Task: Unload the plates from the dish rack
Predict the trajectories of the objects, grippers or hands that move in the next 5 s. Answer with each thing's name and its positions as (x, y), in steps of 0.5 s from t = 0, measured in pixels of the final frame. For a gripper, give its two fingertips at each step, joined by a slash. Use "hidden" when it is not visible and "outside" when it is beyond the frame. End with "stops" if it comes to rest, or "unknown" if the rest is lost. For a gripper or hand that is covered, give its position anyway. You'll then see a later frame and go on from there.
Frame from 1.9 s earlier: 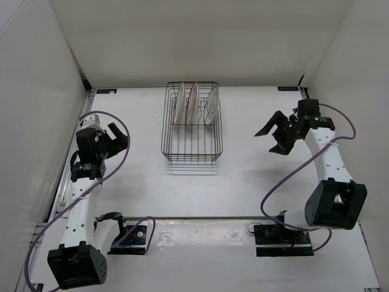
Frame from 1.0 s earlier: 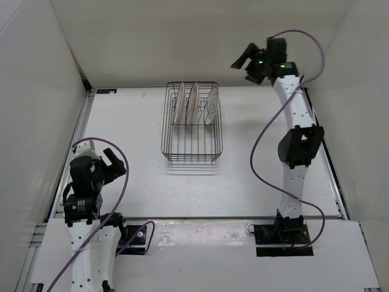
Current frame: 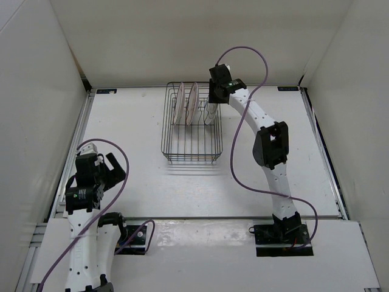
white plate with dark rim: (211, 106) (211, 105) (236, 87) (258, 119) (258, 137) (254, 139) stops
robot's left gripper: (104, 183)/(123, 172) (105, 184)/(123, 173) (106, 184)/(123, 172) (107, 189)/(122, 173) (118, 186)/(132, 172) (119, 186)/(134, 171) (120, 139)/(135, 129) (161, 91)/(177, 91) (171, 92)/(185, 91) (164, 78)/(178, 76) (183, 85)/(195, 84)
robot's right gripper: (212, 101)/(220, 101) (217, 100)/(218, 100) (237, 76)/(238, 76) (280, 129)/(281, 129) (266, 132)/(271, 138) (266, 137)/(278, 148) (268, 103)/(281, 117) (269, 116)/(280, 130) (277, 117)/(288, 132) (274, 118)/(284, 133) (273, 122)/(282, 137)

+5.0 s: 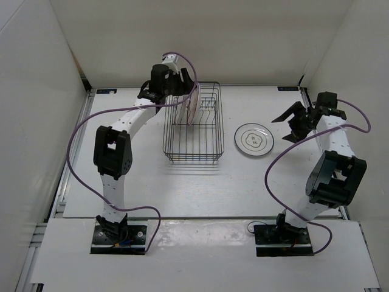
orange patterned plate: (181, 103) (181, 102) (182, 96) (154, 91) (136, 109) (126, 131) stops
orange patterned plate: (194, 103) (194, 103) (199, 102) (200, 102) (200, 102) (200, 102) (200, 102) (200, 102) (201, 101) (204, 97) (194, 94)
robot's left gripper: (184, 86)/(195, 86) (186, 94)/(191, 94) (187, 84)/(188, 84) (174, 62)/(175, 62) (140, 112)/(141, 112) (135, 119)/(145, 120) (141, 100)/(154, 99) (194, 71)/(206, 73) (207, 93)/(211, 95) (207, 95)/(207, 95) (205, 76)/(205, 76)
robot's right gripper: (273, 122)/(282, 137) (276, 121)/(285, 137) (281, 119)/(287, 135) (283, 116)/(288, 133) (283, 115)/(287, 132) (286, 113)/(290, 129) (288, 112)/(291, 129) (288, 112)/(290, 129) (287, 115)/(289, 132) stops

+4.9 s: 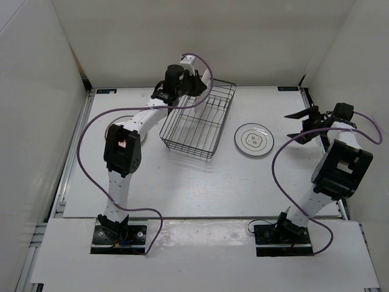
orange patterned plate: (202, 91) (161, 104) (134, 120) (132, 126) (127, 131) stops
robot's left gripper: (204, 85)/(205, 85) (170, 60)/(171, 60) (147, 120)/(147, 121) (140, 121)/(145, 122) (129, 117)/(147, 120) (155, 92)/(173, 92) (171, 113)/(180, 113) (177, 123)/(177, 123) (174, 127)/(174, 127) (162, 128)/(179, 126) (150, 100)/(168, 98)
robot's right gripper: (286, 117)/(288, 134) (286, 118)/(287, 135) (287, 117)/(288, 135) (290, 118)/(291, 136) (290, 119)/(291, 136) (290, 120)/(291, 137) (290, 120)/(292, 137) (291, 120)/(292, 137) stops

